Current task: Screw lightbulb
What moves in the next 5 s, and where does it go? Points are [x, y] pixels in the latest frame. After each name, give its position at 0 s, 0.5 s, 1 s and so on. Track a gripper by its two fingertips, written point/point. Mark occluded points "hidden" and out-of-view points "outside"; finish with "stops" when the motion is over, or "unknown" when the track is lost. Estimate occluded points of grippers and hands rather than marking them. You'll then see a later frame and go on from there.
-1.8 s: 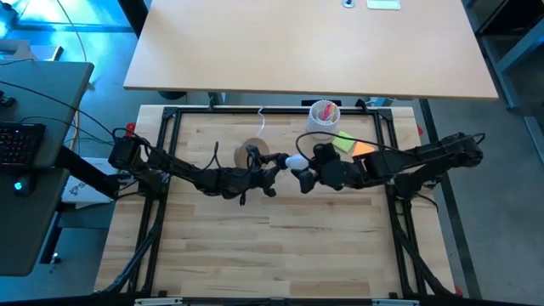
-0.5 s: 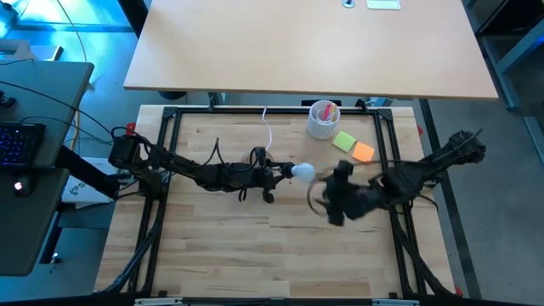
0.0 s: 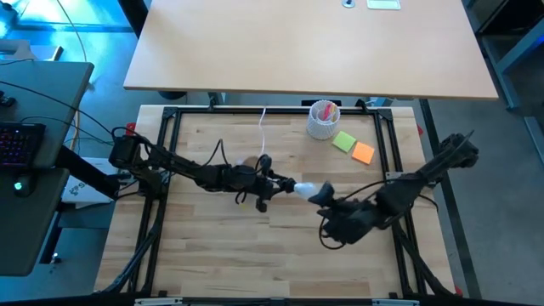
robot's right gripper: [317, 212]/[308, 201] [314, 200]/[305, 195] [306, 201]/[301, 189] [295, 202]/[301, 186] [289, 196]/[299, 183] [297, 185]/[306, 169] [310, 191]/[307, 174] [320, 193]/[313, 180] [315, 196]/[306, 186] [316, 192]/[308, 181] [320, 213]/[318, 199]

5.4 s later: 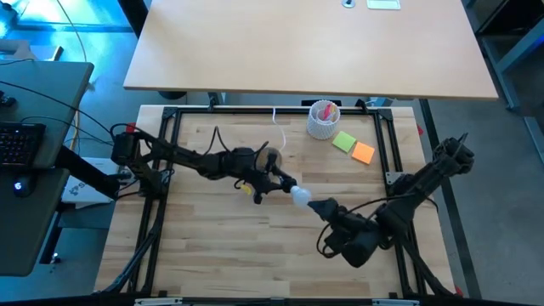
white light bulb: [301, 196] [301, 196] [302, 194] [301, 191] [300, 189] [299, 187] [299, 186] [298, 183] [298, 177] stops
lamp with round wooden base: [273, 168] [272, 170] [273, 167] [274, 165] [274, 164] [274, 162] [274, 162] [273, 160] [270, 156] stops
robot's left gripper: [291, 180]/[288, 187] [291, 181]/[289, 189] [292, 179]/[289, 186] [291, 171]/[290, 179] [292, 172]/[291, 179] [291, 171]/[291, 179] [291, 171]/[290, 179] [291, 170]/[290, 177] [288, 160]/[288, 168] stops
robot's right gripper: [314, 209]/[308, 203] [309, 202]/[300, 196] [305, 201]/[302, 190] [301, 199]/[307, 185] [301, 207]/[307, 189] [313, 205]/[308, 189] [305, 194]/[294, 188] [300, 191]/[296, 176] [292, 188]/[302, 171] [302, 188]/[301, 172] [305, 182]/[293, 177]

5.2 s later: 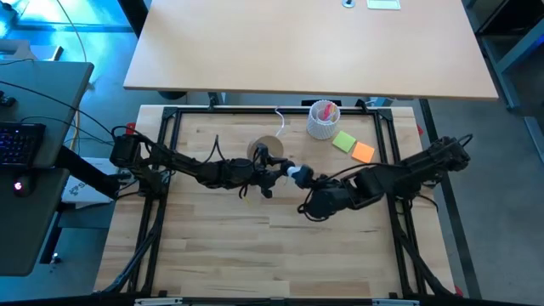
white light bulb: [297, 174] [295, 175] [294, 174] [294, 174] [294, 173] [294, 171] [293, 169] [293, 166] stops
robot's right gripper: [304, 183]/[292, 175] [299, 184]/[293, 168] [291, 185]/[297, 166] [299, 193]/[301, 173] [304, 189]/[292, 181] [296, 183]/[285, 174] [292, 184]/[287, 166] [283, 174]/[292, 156] [295, 182]/[288, 168] [295, 178]/[287, 165] [291, 176]/[290, 161]

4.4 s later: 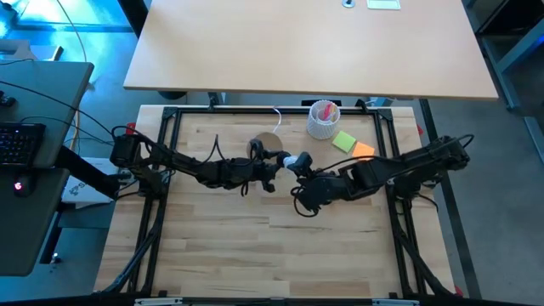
white light bulb: [292, 163] [292, 165] [291, 158] [290, 159] [290, 160] [289, 159] [289, 158] [291, 159] [289, 146] [284, 142] [284, 142]
lamp with round wooden base: [269, 150] [269, 150] [265, 148] [265, 147] [265, 147] [265, 147] [268, 150] [279, 163] [284, 169] stops
robot's right gripper: [296, 179]/[288, 167] [292, 177]/[289, 161] [284, 164]/[293, 151] [280, 163]/[288, 148] [289, 174]/[285, 161] [289, 167]/[288, 153] [274, 158]/[280, 146] [304, 171]/[310, 157] [337, 186]/[346, 175] [324, 190]/[333, 180] [322, 185]/[332, 175]

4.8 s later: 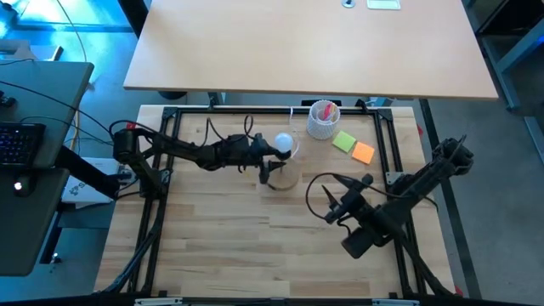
robot's left gripper: [284, 153]/[286, 163] [277, 147]/[280, 159] [260, 147]/[263, 159] [250, 148]/[253, 161] [239, 147]/[243, 159] [237, 157]/[239, 170] [245, 166]/[245, 181] [261, 168]/[260, 183] [277, 163]/[278, 176] [277, 154]/[280, 168] [280, 147]/[283, 161]
robot's right gripper: [322, 185]/[332, 176] [324, 183]/[332, 174] [319, 208]/[319, 196] [322, 197]/[321, 186] [319, 185]/[321, 175] [309, 185]/[310, 174] [310, 184]/[311, 173] [311, 177]/[313, 166] [311, 177]/[313, 166] [311, 178]/[313, 168] [310, 182]/[312, 171]

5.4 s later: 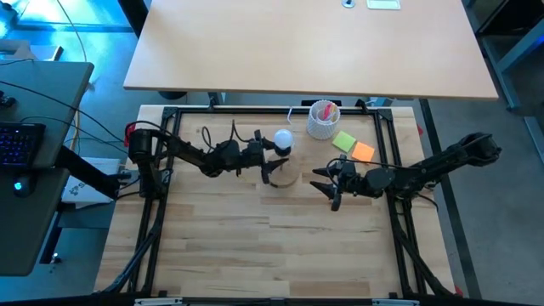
white light bulb: [284, 139] [284, 139] [283, 139] [283, 140] [284, 141] [284, 141] [285, 144] [287, 151] [288, 157] [288, 164] [288, 169]
lamp with round wooden base: [281, 167] [281, 165] [280, 163] [280, 162] [280, 162] [280, 162] [278, 160] [275, 153] [271, 147] [268, 144] [265, 146]
robot's right gripper: [310, 182]/[312, 172] [310, 182]/[312, 171] [310, 179]/[313, 169] [313, 167]/[319, 159] [313, 166]/[318, 160] [306, 182]/[310, 172] [288, 181]/[291, 171] [286, 167]/[292, 152] [312, 153]/[322, 140] [314, 191]/[323, 180] [305, 192]/[314, 181]

